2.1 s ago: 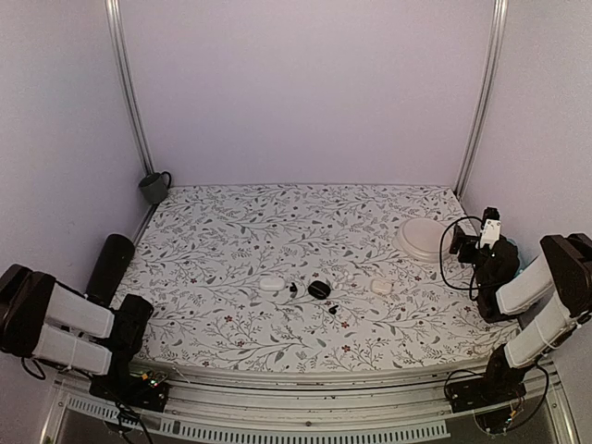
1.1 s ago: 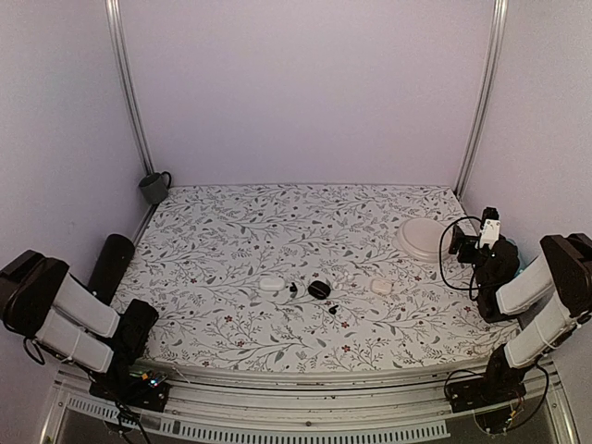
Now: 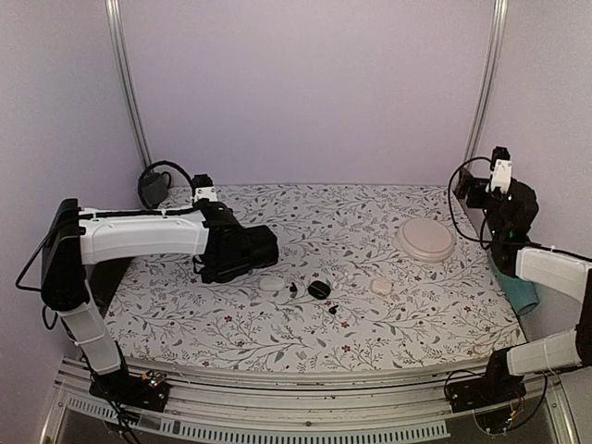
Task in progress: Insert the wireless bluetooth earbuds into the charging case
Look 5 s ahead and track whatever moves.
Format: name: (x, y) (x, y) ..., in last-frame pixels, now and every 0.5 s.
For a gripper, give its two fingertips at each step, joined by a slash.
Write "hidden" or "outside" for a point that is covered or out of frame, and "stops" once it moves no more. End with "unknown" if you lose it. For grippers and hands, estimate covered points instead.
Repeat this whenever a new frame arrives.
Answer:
pale pink earbud case: (381, 287) (381, 287) (381, 287) (381, 287) (381, 287) hidden hidden hidden hidden hidden (295, 277)
black earbud: (293, 290) (293, 290) (293, 290) (293, 290) (293, 290) (293, 290) (293, 290) (293, 290) (288, 293) (267, 308) (249, 322)
robot's left gripper: (167, 214)/(206, 210) (105, 151)/(137, 141) (203, 175)/(234, 183) (226, 238)/(252, 235) (257, 281)/(280, 277) (269, 261)/(290, 253) (267, 258)/(287, 250) (264, 254)/(283, 246) (263, 245)/(280, 237) (249, 260)/(263, 248) (243, 265)/(257, 253)
robot's right gripper: (460, 169)/(492, 172) (400, 155)/(435, 148) (400, 167)/(434, 163) (369, 227)/(401, 229) (373, 283)/(405, 288) (365, 281)/(391, 286) (372, 287)/(394, 290) (369, 286)/(387, 288) (336, 267)/(352, 268) (299, 257)/(313, 266) (298, 242)/(322, 247)

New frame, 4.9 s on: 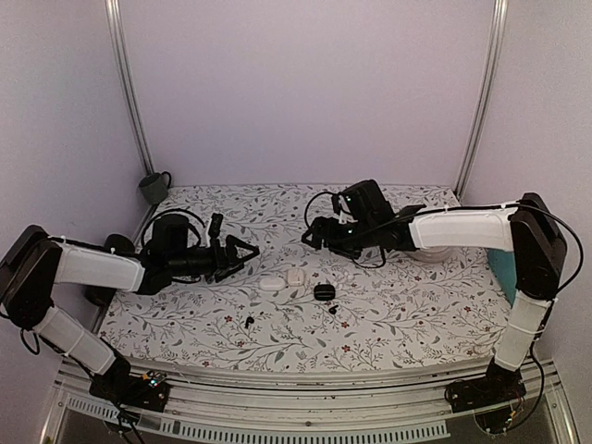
black charging case: (324, 292) (324, 292) (324, 292) (322, 292) (318, 292) (315, 293) (310, 293) (307, 291) stops
robot's left gripper: (243, 264)/(258, 252) (234, 270)/(248, 261) (231, 274)/(246, 265) (231, 273)/(246, 264) stops
robot's right gripper: (303, 241)/(328, 249) (296, 271)/(314, 271) (312, 284)/(333, 281) (318, 296)/(341, 294) (311, 290)/(328, 289) (307, 297)/(329, 296) (296, 298)/(319, 304) (299, 281)/(318, 289) (295, 278)/(318, 282) (297, 289)/(316, 290) (296, 288)/(317, 285)

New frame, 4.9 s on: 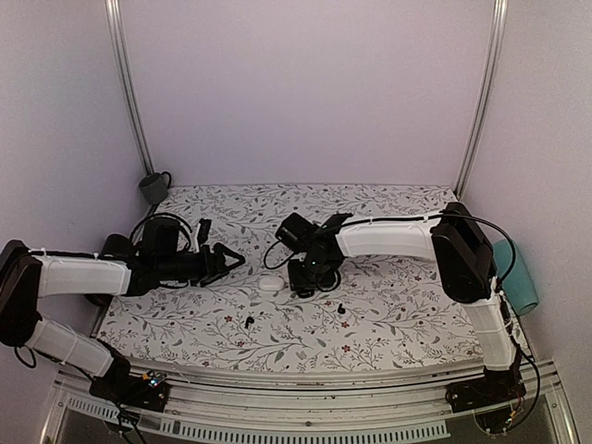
black charging case: (305, 290) (305, 290) (296, 280) (288, 269) (280, 260) (279, 257) (279, 236) (272, 227) stops
robot's left gripper: (229, 270)/(244, 260) (233, 268)/(246, 256) (245, 271)/(256, 259) (270, 263)/(277, 253) (278, 262)/(283, 253) (284, 257)/(285, 255) (280, 233)/(279, 232) (268, 225)/(265, 225) (268, 226)/(266, 226) stops
robot's right gripper: (295, 286)/(315, 284) (299, 294)/(318, 289) (301, 286)/(316, 281) (283, 271)/(297, 265) (277, 265)/(291, 259) (272, 269)/(295, 259) (284, 248)/(307, 245) (299, 224)/(316, 231) (287, 229)/(304, 230) (281, 226)/(303, 228) (300, 242)/(322, 244)

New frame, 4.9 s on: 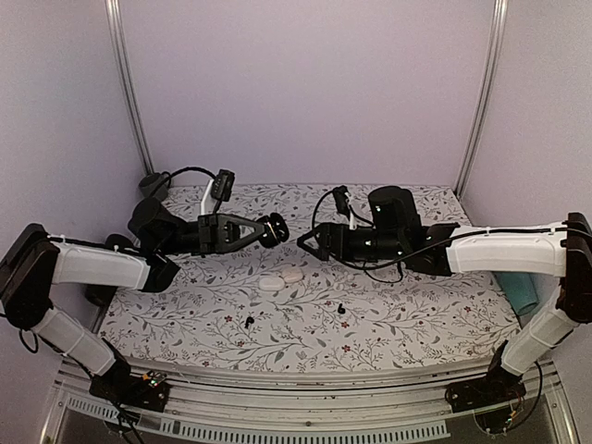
black charging case: (273, 230) (274, 233) (273, 234) (273, 236) (278, 252) (295, 296) (257, 325) (255, 322) (254, 320) stops
black earbud: (249, 322) (249, 322) (249, 322) (249, 322) (249, 322) (249, 322) (247, 321) (241, 319) (234, 310) (227, 296) (224, 296)
robot's left gripper: (267, 229)/(265, 229) (270, 232)/(267, 232) (270, 234)/(268, 234) (271, 234)/(268, 234) (272, 239)/(268, 239) (255, 256)/(259, 256) (242, 277)/(251, 276) (223, 308)/(234, 306) (226, 317)/(240, 315) (217, 297)/(229, 292) (216, 291)/(228, 286)
robot's right gripper: (298, 243)/(321, 246) (289, 240)/(308, 238) (285, 236)/(296, 235) (286, 240)/(289, 240) (289, 242)/(290, 242) (317, 263)/(317, 263) (317, 294)/(324, 291) (283, 309)/(295, 305) (263, 315)/(281, 308) (252, 330)/(271, 307) (251, 328)/(260, 314)

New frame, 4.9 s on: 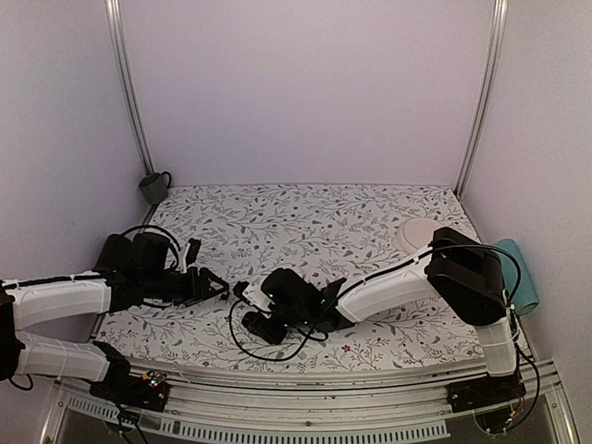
black charging case: (252, 321) (273, 283) (288, 262) (296, 260) (298, 262) (299, 265) (300, 267) (300, 268) (292, 275) stops
robot's left gripper: (216, 292)/(228, 287) (225, 267)/(234, 265) (250, 245)/(255, 269) (278, 239)/(283, 274) (292, 248)/(293, 281) (297, 256)/(296, 280) (301, 262)/(301, 274) (299, 264)/(299, 273) (290, 275)/(290, 282) (289, 280)/(288, 287) (290, 284)/(288, 291)
robot's right gripper: (250, 329)/(260, 314) (275, 293)/(284, 286) (292, 259)/(292, 261) (303, 261)/(300, 268) (305, 262)/(301, 270) (305, 264)/(302, 272) (307, 265)/(303, 274) (300, 256)/(309, 251) (295, 276)/(304, 263) (298, 268)/(308, 259) (301, 266)/(312, 256)

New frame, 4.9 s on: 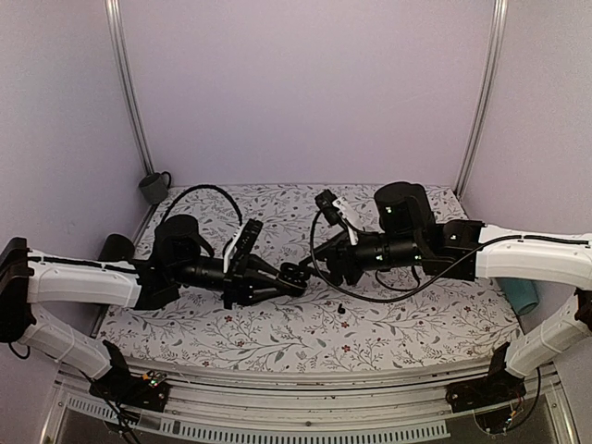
black charging case: (292, 279) (293, 280) (297, 276) (315, 272) (358, 283) (353, 300) (313, 299) (308, 310) stops
robot's left gripper: (289, 283)/(288, 290) (290, 285)/(288, 292) (291, 281)/(289, 289) (280, 254)/(287, 282) (260, 243)/(281, 259) (298, 269)/(308, 278) (312, 280)/(312, 285) (307, 290)/(306, 294) (305, 298)/(304, 302) (304, 302)/(304, 306) (306, 305)/(306, 307)
robot's right gripper: (301, 265)/(312, 255) (297, 276)/(300, 272) (301, 274)/(302, 273) (315, 262)/(317, 261) (369, 273)/(372, 273) (358, 296)/(360, 294) (316, 293)/(317, 291) (315, 301)/(316, 299) (313, 303)/(315, 300) stops

